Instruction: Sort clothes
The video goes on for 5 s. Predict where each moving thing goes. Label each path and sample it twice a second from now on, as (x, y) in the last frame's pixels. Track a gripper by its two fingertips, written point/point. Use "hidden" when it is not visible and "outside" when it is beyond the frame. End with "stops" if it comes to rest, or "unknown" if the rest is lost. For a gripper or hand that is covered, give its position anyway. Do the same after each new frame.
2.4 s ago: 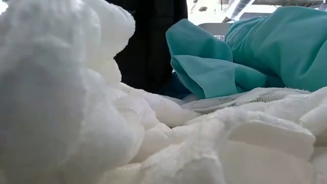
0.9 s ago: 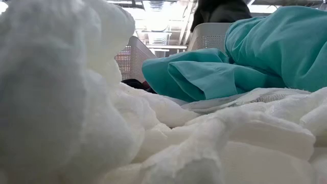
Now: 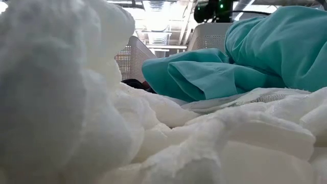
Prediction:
left gripper: outside outside outside outside (144, 39)/(120, 42) (156, 24)/(135, 22) (156, 24)/(135, 21) (156, 26)/(134, 25) (156, 27)/(135, 27) stops
right gripper: (217, 45)/(222, 45) (215, 65)/(231, 65) (215, 75)/(232, 75) (215, 76)/(232, 76) (216, 70)/(234, 70) (219, 49)/(237, 49) (226, 28)/(246, 29) outside outside outside outside

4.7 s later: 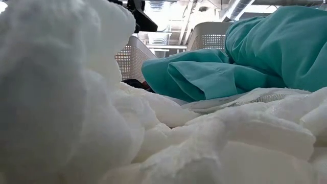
mint green garment with drawstrings: (249, 59) (241, 63) (231, 64) (231, 59) (224, 52) (208, 52) (212, 53) (217, 53) (221, 47) (207, 46) (209, 29)
white garment: (143, 115) (141, 115) (137, 115) stops
left gripper: (157, 29)/(137, 31) (156, 27)/(133, 26) (158, 19)/(137, 17) (163, 8)/(144, 8) (168, 12)/(150, 14) (174, 32)/(158, 35) (180, 38)/(169, 42) (185, 45)/(181, 49) (198, 17)/(195, 20) (188, 8)/(184, 12) outside
right gripper: outside (304, 69)/(326, 69) (295, 74)/(313, 74) (268, 52)/(278, 53) (247, 28)/(253, 30) outside outside (226, 7)/(231, 6) outside outside outside

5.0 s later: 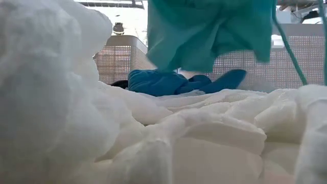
mint green garment with drawstrings: (209, 29) (211, 14) (199, 8) (203, 14) (219, 12) (225, 12) (222, 18) (221, 24) (234, 36) (248, 45) hidden
left gripper: outside outside outside outside outside outside (161, 5)/(158, 2) (161, 11)/(158, 9) (160, 22)/(157, 20) (158, 28)/(155, 26) (156, 28)/(153, 25)
right gripper: outside outside outside outside outside outside (226, 15)/(230, 16) (228, 23)/(233, 23) (230, 38)/(237, 38) (230, 52)/(240, 52) (232, 61)/(247, 61)

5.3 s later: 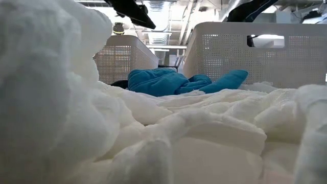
white garment: (135, 115) (135, 115) (135, 115) (135, 115) (135, 115) (135, 115) (135, 115) (135, 115) (136, 117) (133, 116) (177, 96)
left gripper: (155, 28)/(152, 25) (153, 24)/(150, 22) (139, 12)/(149, 6) (137, 16)/(146, 6) (135, 27)/(142, 11) (130, 40)/(138, 22) (131, 42)/(136, 21) (131, 42)/(136, 20) (132, 41)/(137, 19) (124, 49)/(132, 28) (135, 31)/(143, 15)
right gripper: (232, 66)/(250, 66) (235, 64)/(254, 64) (243, 57)/(265, 57) (243, 36)/(266, 36) (234, 13)/(257, 15) outside (242, 10)/(271, 0) (226, 83)/(268, 70) (220, 112)/(273, 111) (238, 111)/(253, 112) outside

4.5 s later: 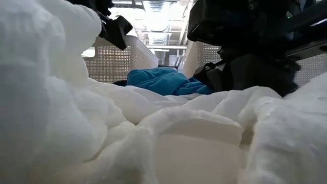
white garment: (133, 116) (177, 96) (221, 77) (254, 69) (262, 64) (265, 56) (229, 43) (184, 26) (167, 15) (157, 12) hidden
blue fleece garment: (186, 99) (186, 99) (186, 99) (186, 99) (187, 101) (189, 102) (199, 106) (205, 109) stops
left gripper: (124, 49)/(132, 28) (135, 31)/(143, 15) (146, 13)/(153, 3) (179, 41)/(207, 5) (197, 30)/(211, 3) outside outside outside outside outside outside

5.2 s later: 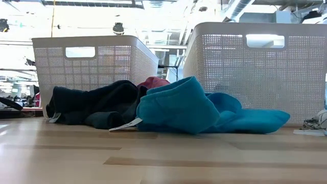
white garment: hidden (138, 9) (133, 21) (130, 33) (130, 39) hidden hidden (147, 47) hidden hidden hidden
white perforated laundry basket: (96, 77) (96, 77) (96, 77) (96, 77) (99, 76) (103, 76) (102, 76) (101, 77) (103, 76) (102, 76) (100, 77)
left gripper: outside outside (122, 24)/(128, 18) (120, 35)/(126, 31) (116, 51)/(126, 49) (113, 52)/(128, 50) (118, 46)/(129, 43) (119, 47)/(128, 44) (113, 54)/(126, 51) (103, 59)/(116, 57) (100, 54)/(113, 51)
right gripper: outside outside (132, 17)/(134, 20) (132, 30)/(134, 33) (132, 48)/(135, 51) (131, 54)/(135, 58) (131, 47)/(140, 52) (131, 42)/(143, 49) (136, 45)/(147, 52) (148, 22)/(152, 30) (157, 2)/(159, 7)

